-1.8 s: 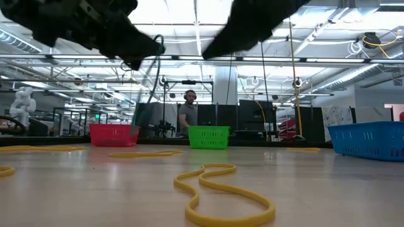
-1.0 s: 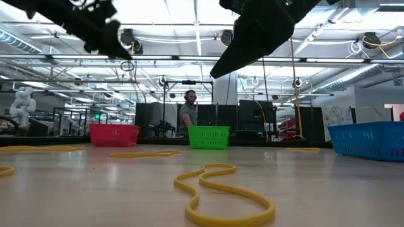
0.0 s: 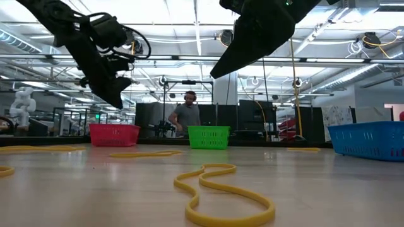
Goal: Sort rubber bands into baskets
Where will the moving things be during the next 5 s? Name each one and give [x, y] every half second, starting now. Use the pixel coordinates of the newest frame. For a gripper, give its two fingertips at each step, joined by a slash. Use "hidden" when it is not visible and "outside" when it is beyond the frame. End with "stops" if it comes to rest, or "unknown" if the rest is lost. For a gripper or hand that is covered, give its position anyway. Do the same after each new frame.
yellow rubber band: [146, 154] [146, 154] [146, 154] [146, 154] [146, 154] [146, 153] [147, 154] [147, 154] [150, 151] [165, 136] [181, 121]
robot's left gripper: [118, 107]/[121, 108] [114, 107]/[118, 106] [131, 92]/[131, 85] [145, 119]/[144, 118] [150, 150]/[149, 151] [147, 156]/[147, 156] [174, 117]/[174, 117] [161, 129]/[161, 128] [145, 142]/[148, 144] [143, 164]/[144, 166] [174, 114]/[174, 115]
robot's right gripper: [213, 76]/[214, 77] [213, 76]/[214, 77] [216, 79]/[217, 80] [217, 80]/[218, 81] [275, 95]/[273, 95] [287, 97]/[283, 96] [286, 96]/[283, 96] [279, 93]/[276, 93] [276, 91]/[273, 91] stops

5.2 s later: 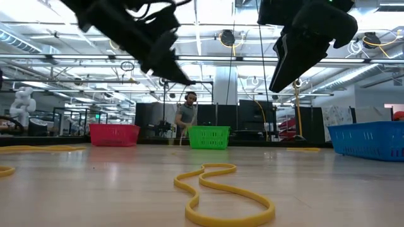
yellow rubber band: [187, 115] [201, 95] [202, 114] [204, 124] hidden hidden hidden hidden hidden hidden hidden
yellow rubber band: [52, 148] [52, 148] [52, 148] [52, 148] [52, 148] [52, 148] [52, 148] [52, 148] [52, 148] [82, 133] [172, 96]
robot's left gripper: [188, 85]/[188, 85] [199, 64]/[199, 64] [203, 100]/[203, 100] [200, 102]/[203, 102] [127, 94]/[126, 90] [60, 128]/[57, 131] [69, 133]/[69, 136] [61, 145]/[62, 149] [61, 150]/[61, 151] [103, 122]/[103, 122] [180, 75]/[180, 75]
robot's right gripper: [275, 91]/[272, 91] [273, 90]/[270, 90] [273, 90]/[269, 89] [273, 90]/[269, 89] [273, 90]/[269, 89] [264, 84]/[262, 85] stops

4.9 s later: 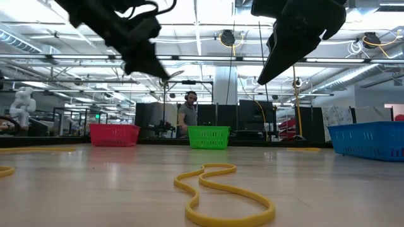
yellow rubber band: [164, 96] [201, 96] [206, 121] hidden hidden hidden hidden hidden hidden hidden hidden
yellow rubber band: [304, 149] [304, 149] [304, 149] [304, 149] [304, 149] [304, 149] [304, 149] [304, 149] [304, 147] [294, 129] [245, 103]
robot's left gripper: [168, 79]/[168, 79] [201, 77]/[201, 77] [209, 106]/[209, 105] [206, 111]/[211, 109] [192, 75]/[194, 69] [150, 67]/[140, 60] [158, 40]/[152, 34] [162, 28]/[157, 22] [161, 28]/[156, 21] [162, 29]/[157, 23] [163, 38]/[161, 32]
robot's right gripper: [262, 83]/[260, 84] [262, 83]/[260, 84] [267, 85]/[264, 86] [267, 85]/[264, 86] [267, 86]/[265, 86] [297, 108]/[296, 105] [301, 122]/[302, 120] [302, 144]/[303, 143] [309, 155]/[310, 155] [292, 119]/[292, 119] [231, 60]/[231, 60]

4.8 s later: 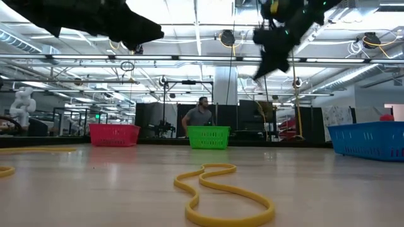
yellow rubber band: [259, 98] [224, 111] hidden hidden hidden hidden hidden hidden hidden hidden hidden
yellow rubber band: hidden hidden hidden hidden hidden hidden hidden hidden hidden [393, 117] [290, 89]
robot's left gripper: [163, 34]/[160, 28] [163, 40]/[160, 34] [163, 40]/[160, 34] [162, 44]/[159, 38] [142, 37]/[130, 25] outside outside [178, 24]/[161, 9] [178, 26]/[160, 11] [178, 24]/[160, 13] [201, 4]/outside
robot's right gripper: [256, 83]/[256, 83] [213, 76]/[213, 76] [211, 114]/[211, 114] [214, 115]/[217, 116] [228, 84]/[229, 89] outside/[331, 19] outside outside outside outside [304, 41]/[304, 41]

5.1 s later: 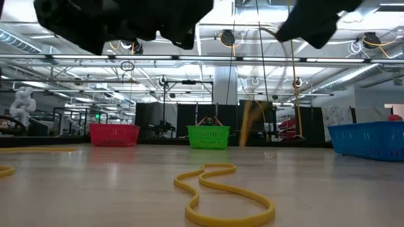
yellow rubber band: [260, 85] [248, 91] [256, 96] [251, 95] [221, 83] [205, 96] [208, 108] [211, 120] hidden hidden hidden
robot's left gripper: [209, 3]/outside [238, 37]/[231, 25] [237, 60]/[235, 50] [235, 50]/[235, 49] [226, 46]/[226, 46] [215, 74]/[215, 74] [214, 93]/[214, 92] [208, 103]/[211, 99] [193, 93]/[196, 85] [74, 71]/[57, 55] outside
robot's right gripper: [284, 39]/[284, 39] [254, 44]/[254, 44] [251, 48]/[251, 48] [251, 49]/[251, 49] [254, 64]/[255, 66] [254, 66]/[255, 66] [254, 66]/[255, 66] [254, 66]/[255, 66] [255, 66]/[256, 67] [261, 67]/[260, 69] [253, 58]/[253, 62]

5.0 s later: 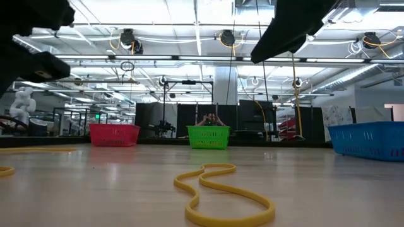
yellow rubber band: [6, 171] [6, 171] [6, 171] [60, 131] [160, 88] [198, 82] [208, 105] [207, 119] hidden hidden hidden
robot's left gripper: outside outside outside [30, 100]/[30, 100] [155, 52]/[155, 52] [192, 52]/[192, 52] [207, 79]/[207, 79] [208, 105]/[208, 105] [204, 108]/[207, 108] [151, 93]/[150, 90] [53, 115]/[44, 113]
robot's right gripper: [253, 58]/[253, 62] [255, 59]/[254, 63] [254, 58]/[254, 62] [254, 59]/[253, 62] [255, 59]/[253, 62] [251, 59]/[251, 61] [243, 68]/[246, 66] [251, 87]/[254, 84] [252, 93]/[255, 90] [250, 93]/[253, 91] [242, 90]/[245, 89]

